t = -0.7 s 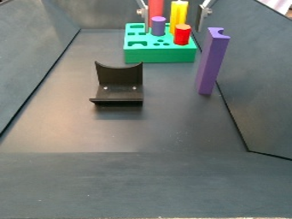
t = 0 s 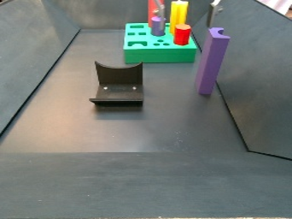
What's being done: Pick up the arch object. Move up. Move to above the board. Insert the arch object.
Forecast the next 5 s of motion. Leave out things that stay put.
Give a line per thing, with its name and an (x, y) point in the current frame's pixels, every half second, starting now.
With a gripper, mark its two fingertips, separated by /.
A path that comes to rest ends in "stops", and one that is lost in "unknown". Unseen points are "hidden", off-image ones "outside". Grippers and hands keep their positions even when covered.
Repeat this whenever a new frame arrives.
purple arch block: (212, 60) (212, 60) (214, 60) (213, 59) (211, 57) (211, 47) (208, 26) (204, 5) (194, 0) (188, 0) hidden
gripper: (166, 28)/(206, 26) (191, 34)/(228, 32) (194, 50)/(228, 49) (202, 49)/(217, 49) (200, 47)/(215, 46) (199, 38)/(214, 37) (198, 13)/(214, 13) outside outside outside outside

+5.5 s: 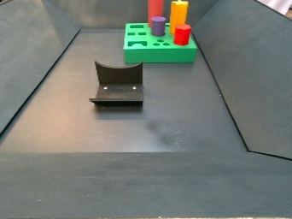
purple arch block: hidden (151, 0) (148, 0) (144, 0) (138, 2) (135, 11) (139, 16) (137, 17) (137, 19) (136, 19) (138, 25)
gripper: outside outside outside outside outside outside outside/(140, 3) (137, 1)/(136, 4) (137, 3)/(136, 6) (133, 3)/(133, 6) (140, 8)/(141, 11)

